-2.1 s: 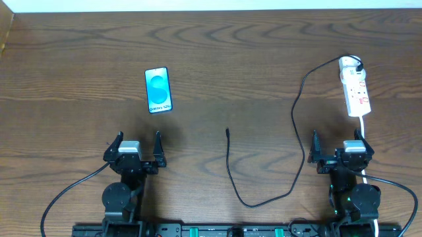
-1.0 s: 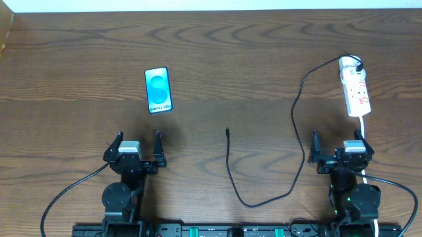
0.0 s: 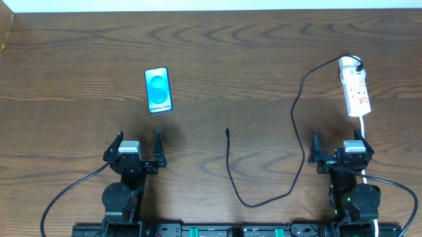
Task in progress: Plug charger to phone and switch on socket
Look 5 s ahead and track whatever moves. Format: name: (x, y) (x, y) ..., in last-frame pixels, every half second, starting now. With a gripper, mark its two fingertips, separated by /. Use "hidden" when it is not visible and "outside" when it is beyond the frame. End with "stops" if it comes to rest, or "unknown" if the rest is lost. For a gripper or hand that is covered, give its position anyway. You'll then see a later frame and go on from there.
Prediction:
robot's left gripper: (123, 134)/(157, 133) (123, 134)/(157, 133) (123, 134)/(157, 133) (123, 134)/(157, 133) (123, 134)/(157, 133) (124, 142)/(156, 138) (115, 118)/(149, 111) (118, 86)/(152, 75) (132, 85)/(164, 75) (135, 90)/(159, 82) (133, 79)/(164, 70)

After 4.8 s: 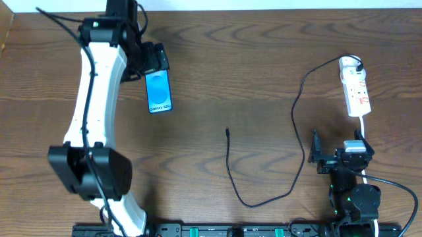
robot's left gripper: (130, 76)/(162, 66) (139, 84)/(169, 77) (140, 80)/(169, 73) (140, 85)/(169, 80) (143, 90)/(171, 85) (144, 88)/(171, 83) (139, 88)/(166, 82) (139, 88)/(167, 82) (141, 89)/(169, 82) stops

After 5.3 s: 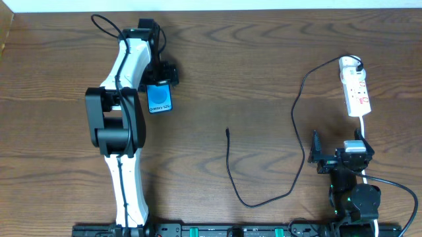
robot's left gripper: (145, 92)/(172, 87) (146, 93)/(173, 88) (146, 93)/(173, 88) (147, 93)/(172, 88) (148, 93)/(172, 88) (149, 93)/(171, 89) (150, 92)/(170, 89) (150, 92)/(170, 89) (150, 92)/(170, 89) (150, 92)/(170, 89) (146, 82)/(167, 78)

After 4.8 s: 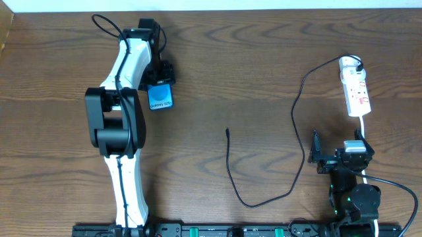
blue-screen smartphone: (158, 86) (160, 81) (195, 75) (211, 67) (212, 63) (213, 63) (213, 62) (213, 62) (211, 66) (198, 77) (189, 83)
robot's left gripper: (148, 89)/(169, 85) (153, 84)/(173, 78) (198, 82)/(209, 63) (210, 75)/(213, 50) (211, 74)/(213, 48) (211, 74)/(213, 48) (211, 74)/(213, 48) (211, 74)/(213, 48) (210, 76)/(213, 51) (194, 90)/(201, 68) (180, 95)/(191, 76)

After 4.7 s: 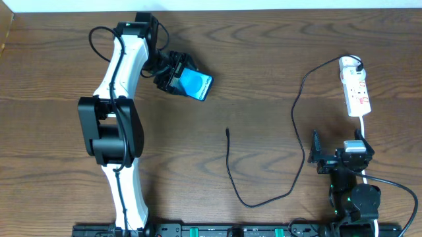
blue-screen smartphone: (190, 82) (188, 83) (187, 85) (186, 86) (188, 86) (197, 87) (211, 90) (223, 93) (229, 95) stops
robot's left gripper: (185, 93)/(195, 73) (180, 95)/(190, 76) (180, 95)/(190, 76) (180, 95)/(190, 76) (181, 95)/(191, 76) (192, 97)/(201, 77) (206, 100)/(216, 81) (218, 103)/(227, 83) (227, 105)/(236, 85) stops
robot's right gripper: (315, 132)/(354, 131) (319, 131)/(358, 131) (318, 131)/(358, 130) (316, 110)/(358, 103) (279, 69)/(305, 59) (256, 72)/(271, 82) (229, 89)/(245, 99) (229, 90)/(244, 99) (229, 90)/(245, 98) (231, 90)/(244, 98) (233, 94)/(239, 97)

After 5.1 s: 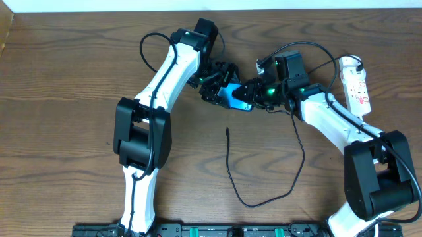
blue-screen smartphone: (231, 95) (231, 95) (244, 93) (259, 81) (270, 62) (264, 53) (263, 52) (264, 49) (262, 48) stops
robot's left gripper: (229, 105)/(238, 85) (230, 105)/(238, 85) (228, 105)/(239, 82) (234, 85)/(248, 58) (248, 58)/(258, 28) (256, 57)/(266, 27) (255, 53)/(263, 29) (255, 53)/(262, 30) (251, 55)/(258, 34) (252, 55)/(260, 34) (253, 49)/(256, 40)
robot's right gripper: (233, 94)/(238, 97) (235, 95)/(236, 96) (238, 96)/(238, 96) (272, 79)/(272, 79) (278, 61)/(278, 61) (268, 52)/(268, 52) (267, 52)/(267, 52) (270, 50)/(269, 50) (267, 48)/(267, 48) (262, 50)/(262, 50) (262, 50)/(262, 50)

